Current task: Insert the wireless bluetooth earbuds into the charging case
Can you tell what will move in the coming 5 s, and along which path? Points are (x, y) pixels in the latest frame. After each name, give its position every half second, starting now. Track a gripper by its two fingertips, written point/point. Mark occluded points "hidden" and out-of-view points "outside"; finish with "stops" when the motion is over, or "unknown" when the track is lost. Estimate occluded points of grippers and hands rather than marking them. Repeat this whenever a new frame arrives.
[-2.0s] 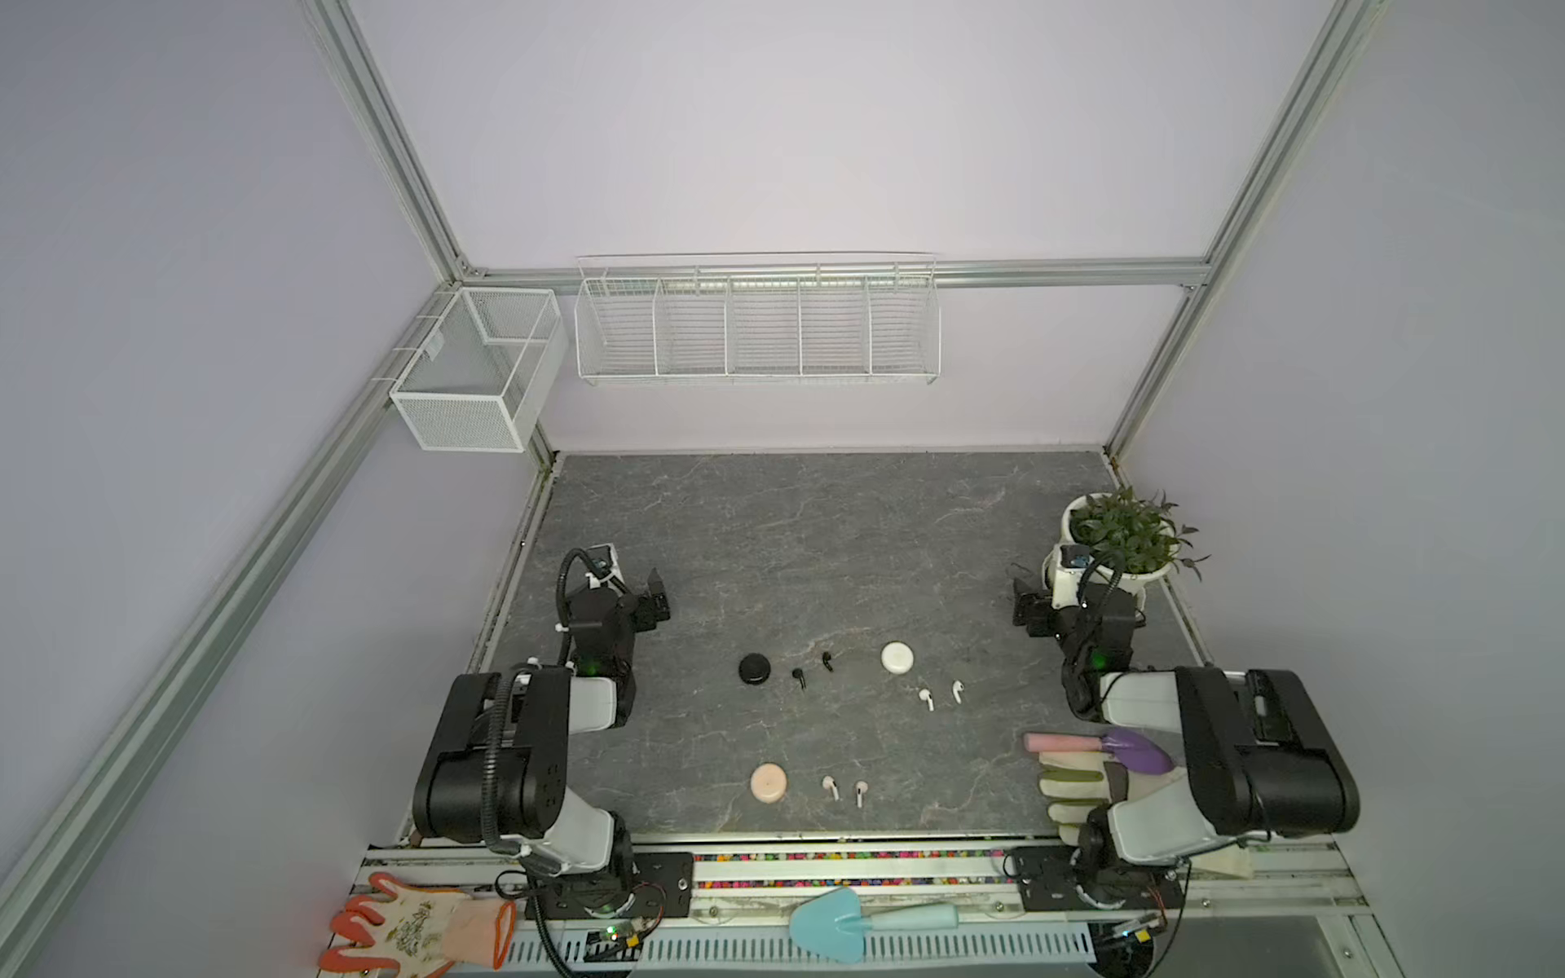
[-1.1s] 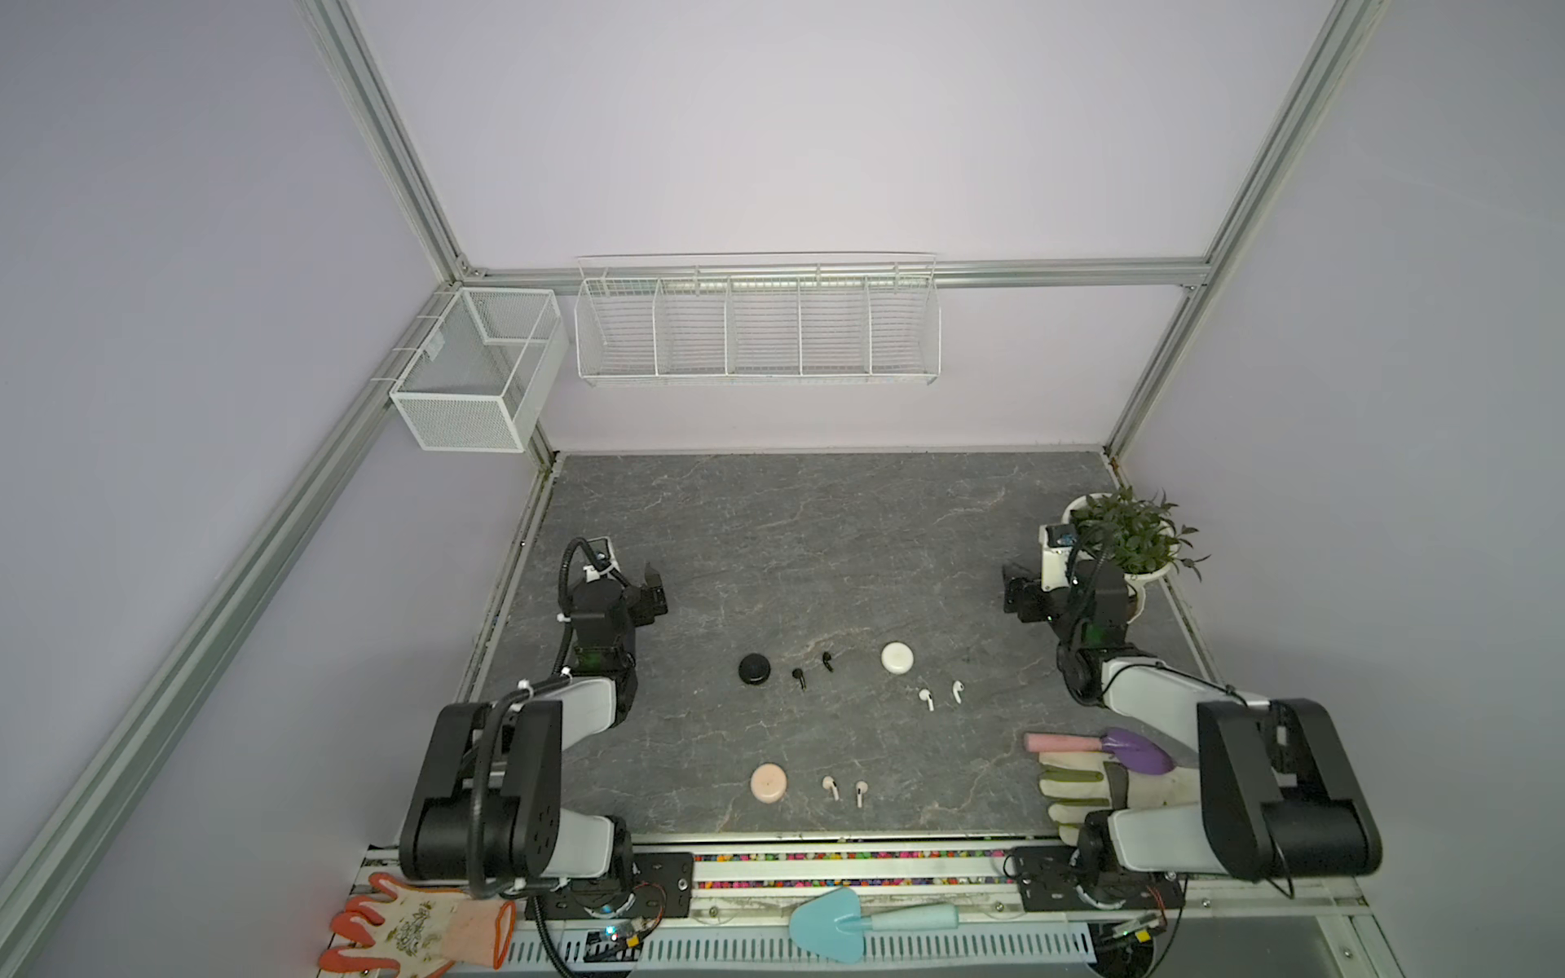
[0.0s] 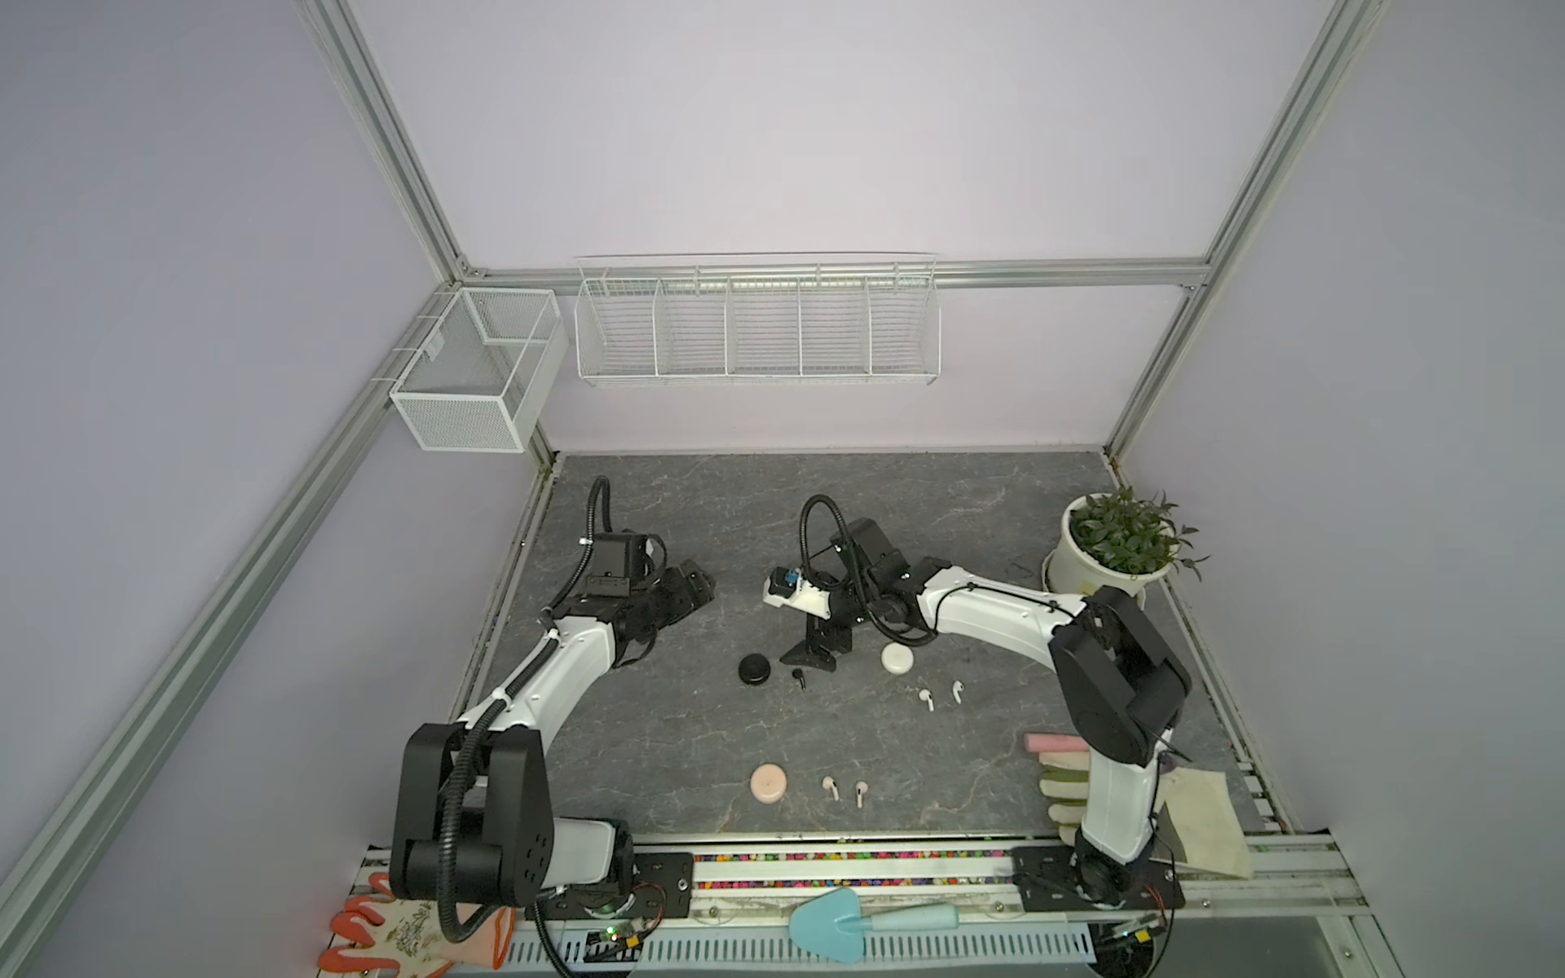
black round charging case: (753, 667) (753, 667) (753, 667) (753, 667) (753, 667) (765, 642) (784, 631) (790, 624) stops
left gripper: (694, 562)/(712, 587) (700, 578)/(725, 602) (698, 580)/(727, 605) (691, 582)/(721, 605) (683, 589)/(712, 609) (717, 612)/(739, 629) (760, 609)/(766, 624) (781, 613)/(784, 628) stops
right gripper: (780, 660)/(807, 621) (759, 681)/(774, 644) (750, 685)/(758, 654) (748, 682)/(756, 655) (748, 682)/(756, 655) (757, 655)/(767, 630) (779, 644)/(786, 619) (782, 638)/(792, 612) (782, 643)/(794, 609) stops

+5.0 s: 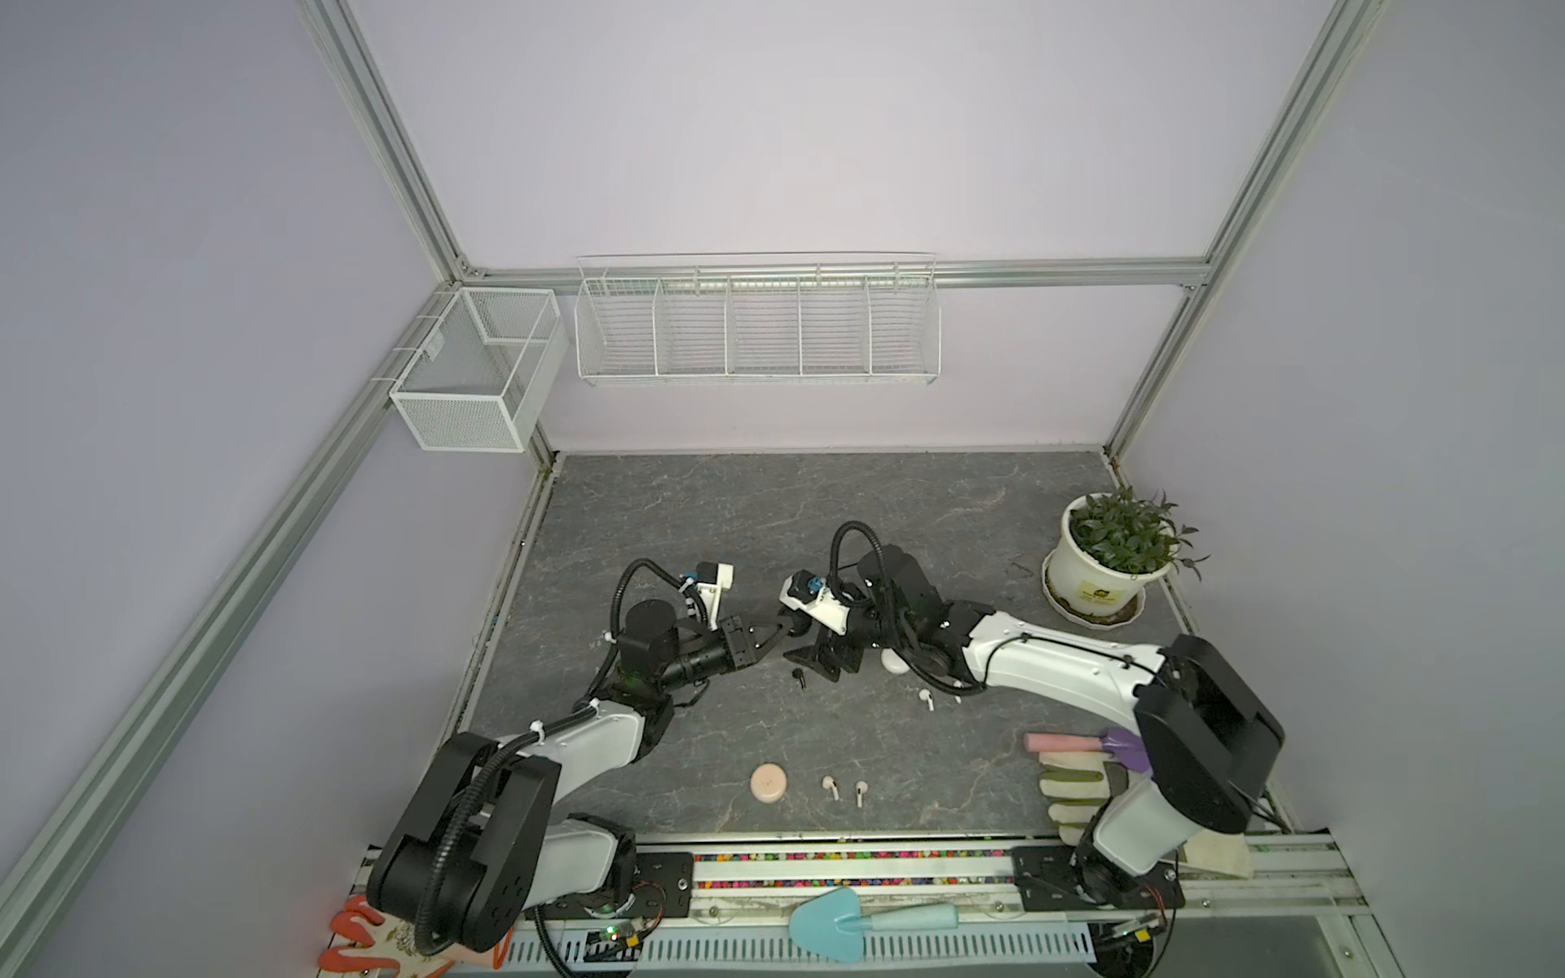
black round charging case: (795, 621) (797, 613) (801, 609) (801, 610) (800, 611) (800, 611) (800, 611) (801, 611) (804, 597) (807, 579) (808, 572)
left gripper: (790, 619)/(792, 628) (790, 612)/(796, 620) (794, 609)/(801, 617) (794, 611)/(801, 618) (793, 613)/(800, 620) (792, 614)/(800, 621) (792, 614)/(800, 621) (794, 615)/(801, 622) (795, 601)/(802, 609) (798, 584)/(805, 592) (798, 577)/(806, 584)
right gripper: (782, 655)/(800, 604) (809, 645)/(828, 596) (810, 625)/(826, 594) (810, 617)/(822, 596) (811, 611)/(820, 598) (811, 607)/(818, 598) (810, 605)/(815, 597) (807, 600)/(811, 592) (824, 592)/(834, 575) (829, 588)/(838, 566) (821, 585)/(824, 567)

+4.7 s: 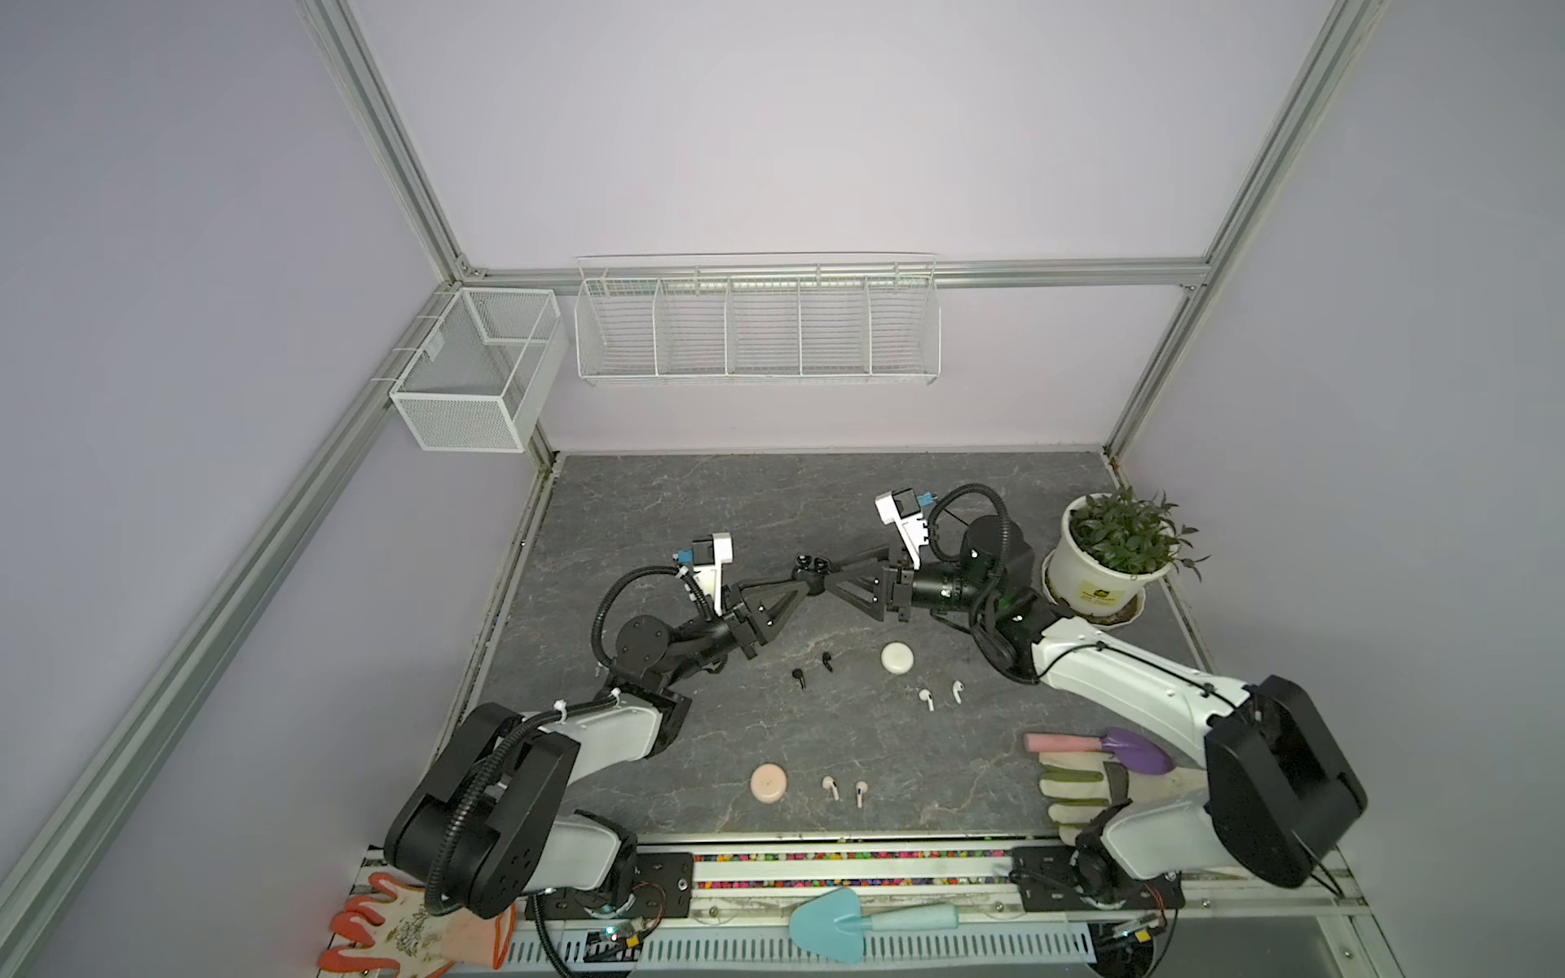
black round charging case: (809, 575) (807, 570) (805, 566) (805, 563) (808, 570) (812, 576) (814, 582) (809, 584) (802, 587) (766, 591) (756, 596)
left gripper: (800, 579)/(807, 587) (797, 575)/(805, 582) (795, 571)/(803, 578) (795, 570)/(802, 577) (799, 579)/(806, 587) (801, 586)/(808, 594) (802, 592)/(809, 599) (800, 589)/(807, 599) (795, 594)/(802, 601) (760, 599)/(768, 608) (751, 603)/(758, 612)
right gripper: (824, 587)/(829, 567) (819, 585)/(821, 566) (813, 582)/(813, 565) (810, 580)/(810, 563) (813, 585)/(817, 570) (814, 590)/(820, 576) (814, 594)/(822, 582) (814, 597)/(819, 582) (824, 611)/(836, 587) (799, 661)/(812, 641) (792, 677)/(801, 655)

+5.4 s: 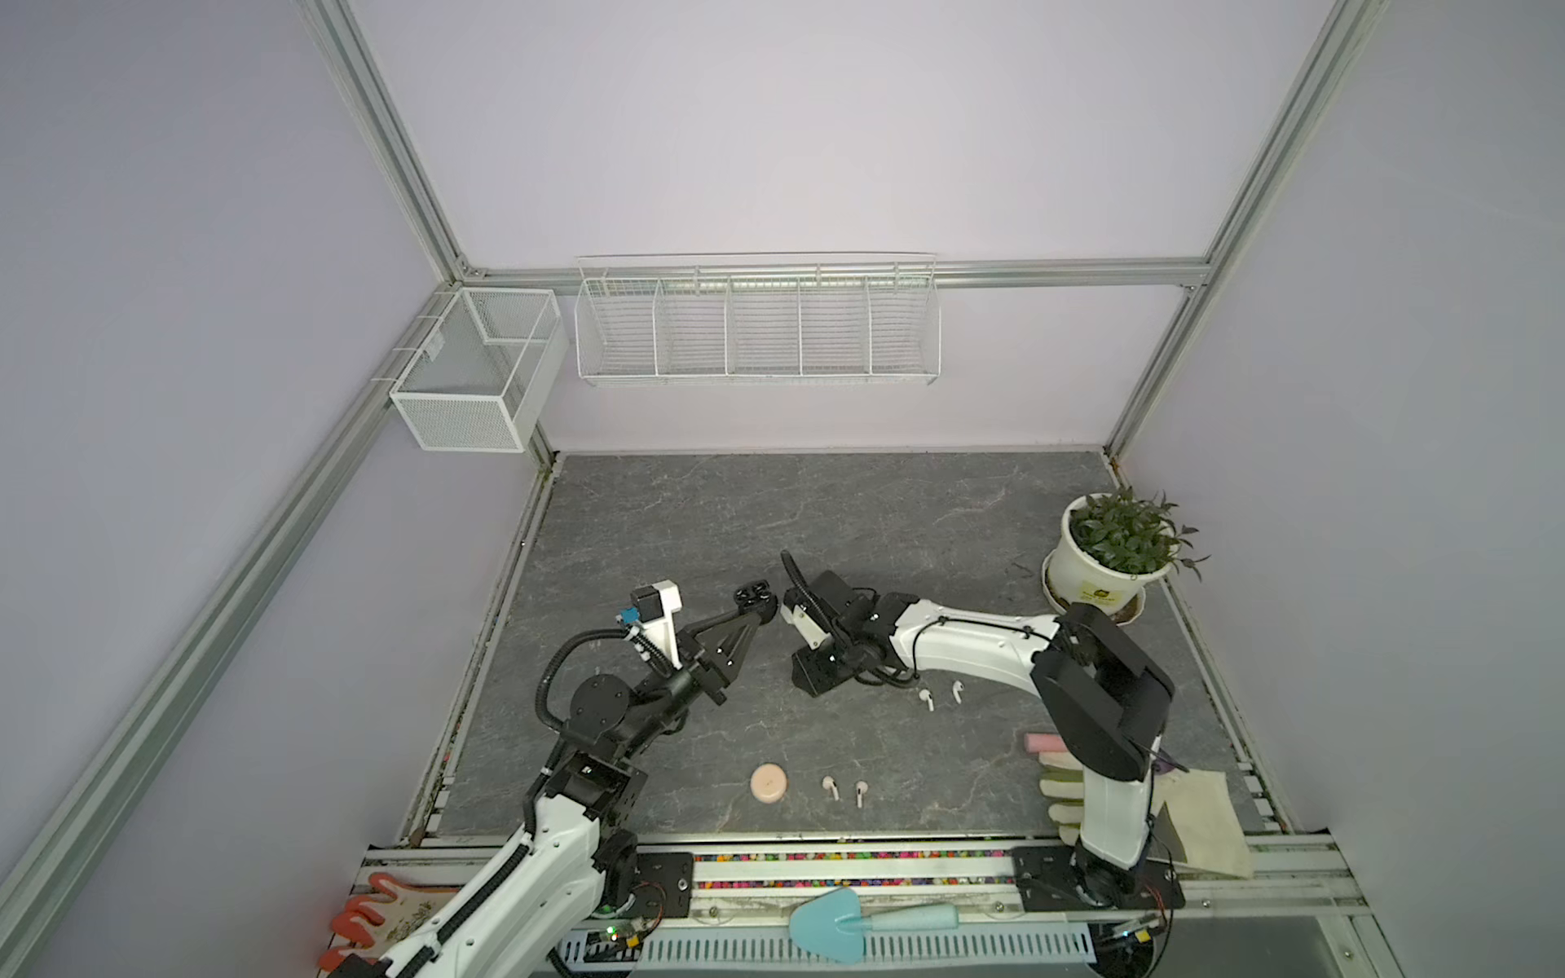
black round charging case: (756, 601) (756, 601) (756, 601) (756, 601) (756, 600) (760, 586) (778, 566) (807, 569) stops
black earbud: hidden hidden hidden hidden hidden hidden (843, 565) (841, 537) (818, 570) stops
left gripper: (751, 609)/(758, 616) (751, 609)/(758, 616) (751, 609)/(758, 616) (751, 609)/(758, 616) (751, 607)/(758, 615) (755, 593)/(762, 601) (772, 574)/(780, 582) (800, 581)/(808, 589) stops
right gripper: (792, 680)/(797, 658) (792, 678)/(795, 662) (792, 675)/(795, 665) (793, 674)/(795, 665) (800, 663)/(800, 656) (821, 623)/(823, 615) (843, 569)/(844, 562) (841, 544)/(846, 539) (821, 575)/(823, 568) stops

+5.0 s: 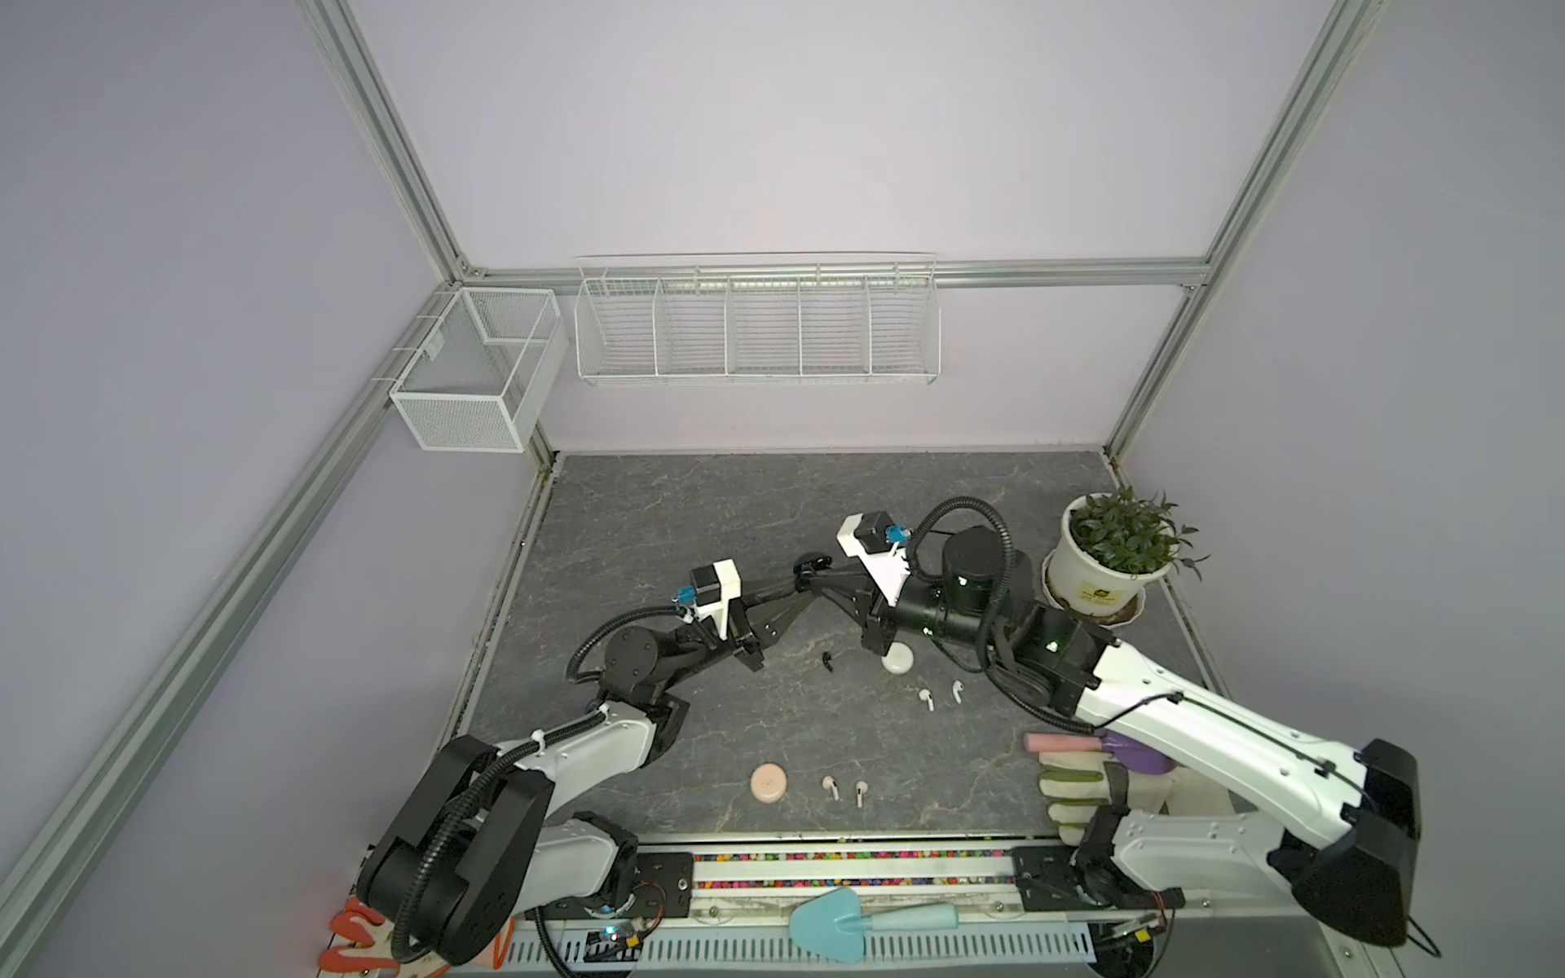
right gripper: (809, 579)/(812, 572) (807, 577)/(809, 570) (807, 579)/(809, 572) (807, 582)/(811, 569) (811, 586)/(821, 564) (832, 601)/(850, 572) (847, 636)/(859, 616) (821, 665)/(830, 645) (820, 663)/(825, 642) stops

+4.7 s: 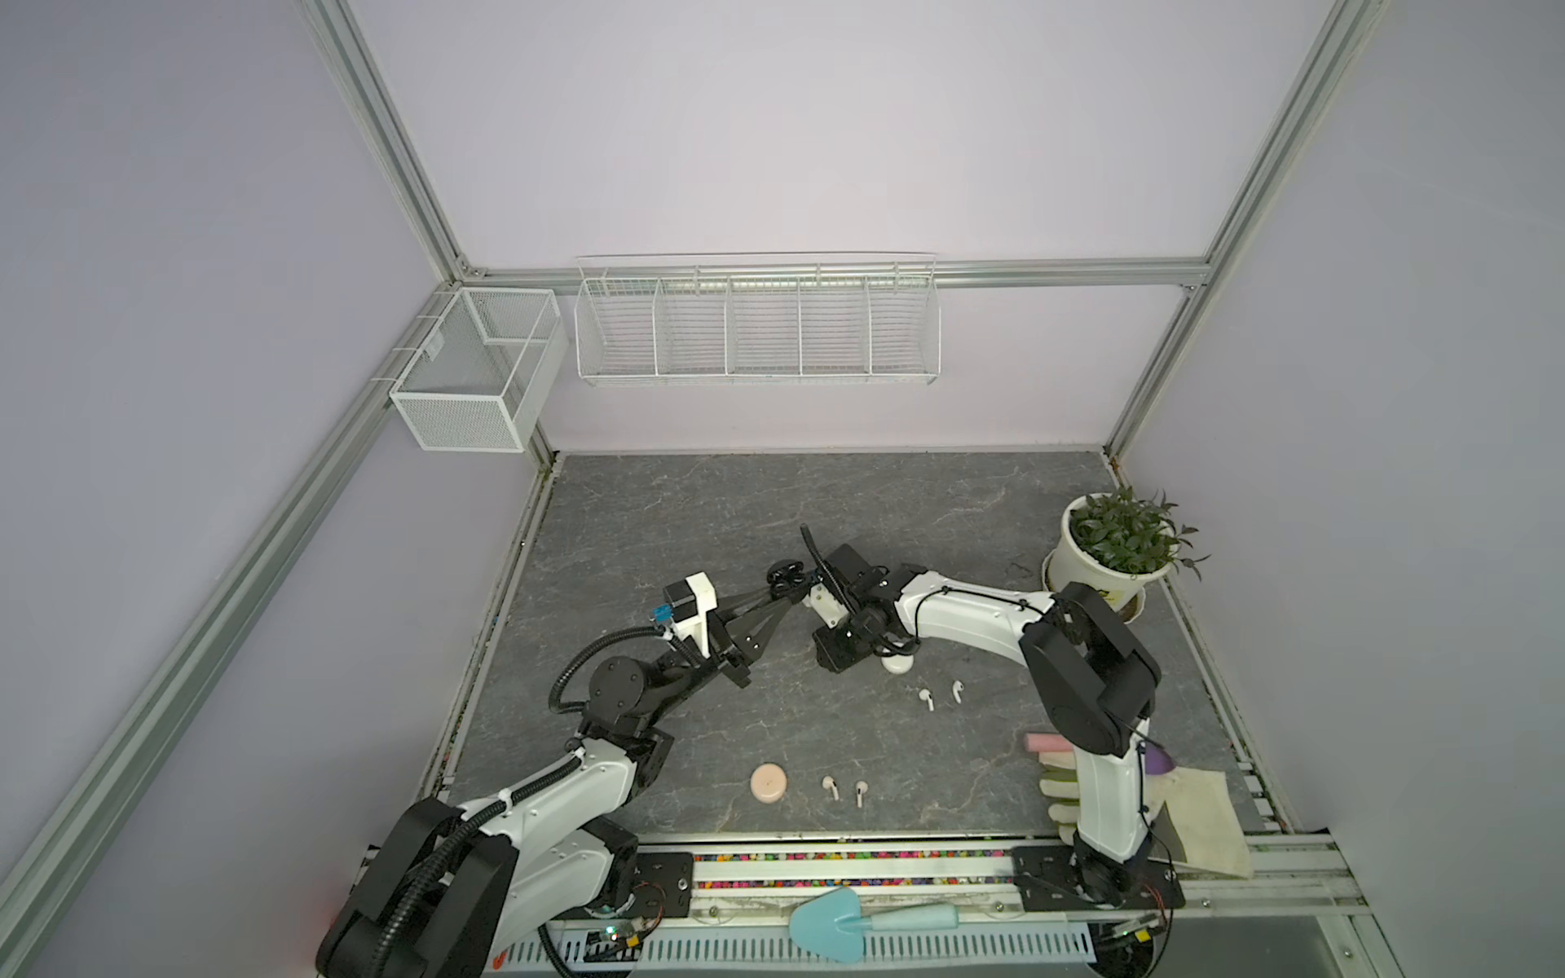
black earbud: hidden hidden hidden hidden hidden (841, 577) (846, 549) (839, 528) (824, 528) (810, 536) (806, 610)
right gripper: (819, 660)/(817, 638) (819, 658)/(819, 643) (819, 656)/(819, 645) (821, 655)/(821, 645) (827, 640)/(827, 630) (837, 591)/(839, 583) (844, 552)/(846, 544) (836, 533)/(839, 523) (822, 531)/(824, 523) (808, 538)/(810, 529) (800, 546)/(802, 536)

